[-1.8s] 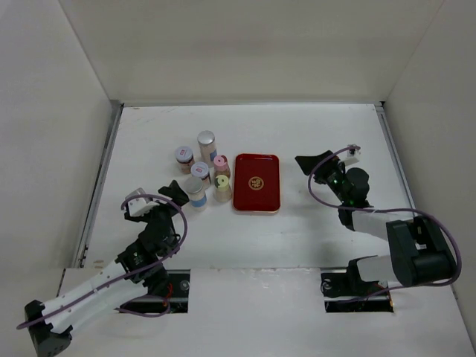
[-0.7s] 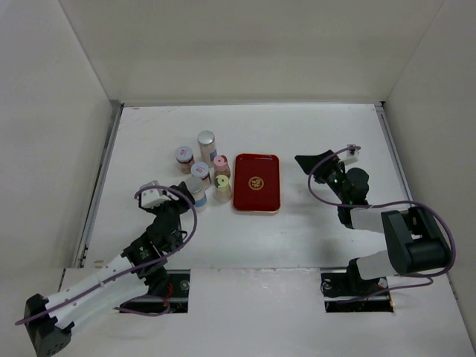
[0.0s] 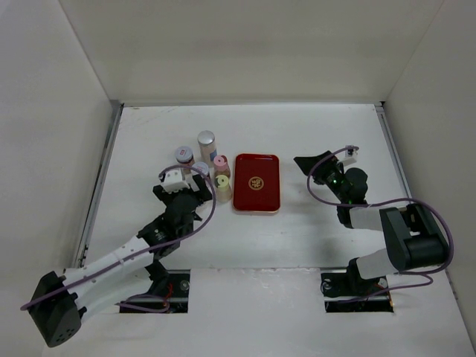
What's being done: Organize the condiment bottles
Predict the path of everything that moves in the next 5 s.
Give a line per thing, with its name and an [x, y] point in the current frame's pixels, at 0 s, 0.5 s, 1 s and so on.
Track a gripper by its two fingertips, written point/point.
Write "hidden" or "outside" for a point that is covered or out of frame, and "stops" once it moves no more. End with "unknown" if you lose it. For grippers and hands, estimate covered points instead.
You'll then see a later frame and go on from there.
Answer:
tall silver-capped blue-label bottle: [207, 148] [207, 148] [207, 148] [207, 148] [207, 148] [207, 148] [207, 148] [207, 148] hidden hidden [212, 116]
robot's left gripper: [176, 185]/[203, 179] [185, 183]/[202, 180] [184, 185]/[202, 183] [232, 155]/[252, 157] [234, 145]/[251, 146] [240, 143]/[257, 144] [237, 136]/[262, 137] [192, 120]/[220, 113] [198, 142]/[221, 139] [199, 137]/[215, 135] [197, 109]/[215, 104]

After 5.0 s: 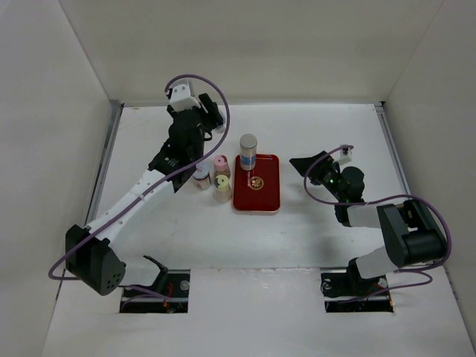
tall silver-capped blue-label bottle: [212, 116] [247, 134] [269, 147] [271, 152] stops
robot's left gripper: [197, 109]/[215, 104] [254, 124]/[272, 124] [266, 137]/[282, 140] [266, 138]/[282, 142] [265, 140]/[281, 144] [262, 135]/[286, 140] [251, 121]/[281, 125] [213, 177]/[235, 179] [210, 180]/[226, 180] [220, 170]/[234, 171] [241, 163]/[254, 165]

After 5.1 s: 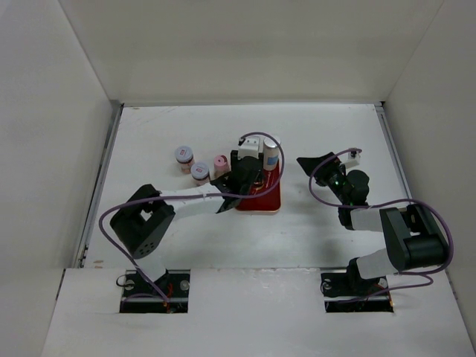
pink-capped shaker: [222, 167] [222, 167] hidden hidden hidden hidden hidden [257, 158] hidden hidden [270, 173]
robot's left gripper: [244, 163]/[257, 165] [239, 163]/[261, 166] [215, 151]/[236, 150] [215, 156]/[233, 156] [212, 155]/[232, 153] [210, 156]/[229, 154] [214, 155]/[227, 154] [226, 140]/[241, 140] [263, 158]/[277, 160] [264, 160]/[278, 162] [248, 152]/[274, 156]

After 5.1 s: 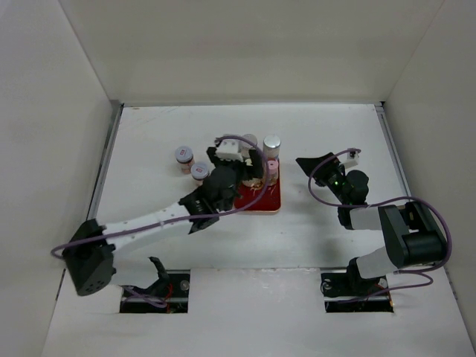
short white-lidded jar: [201, 176] hidden hidden hidden hidden hidden [248, 191] [248, 191] [248, 191] hidden [248, 191]
short white-lidded jar: [185, 159] [185, 159] [185, 159] [185, 159] [185, 159] [185, 159] hidden hidden hidden [259, 185] [271, 190]
robot's left gripper: [232, 150]/[259, 152] [192, 166]/[213, 162] [191, 171]/[207, 167] [206, 174]/[224, 172] [238, 186]/[255, 189] [229, 171]/[254, 173] [180, 152]/[203, 142] [178, 154]/[193, 147] [188, 153]/[204, 146] [250, 168]/[269, 170] [267, 176]/[284, 180]

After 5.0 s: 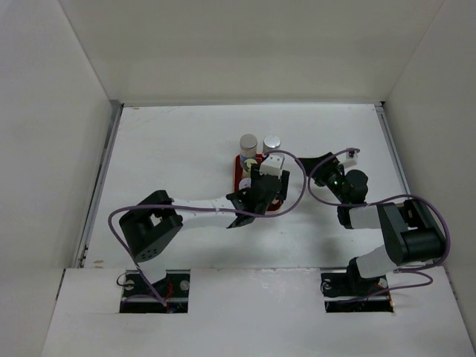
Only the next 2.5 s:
robot's left gripper: [267, 176]/[284, 180] [268, 175]/[284, 179] [267, 174]/[284, 178] [264, 172]/[286, 177] [256, 159]/[286, 164] [182, 175]/[208, 166]

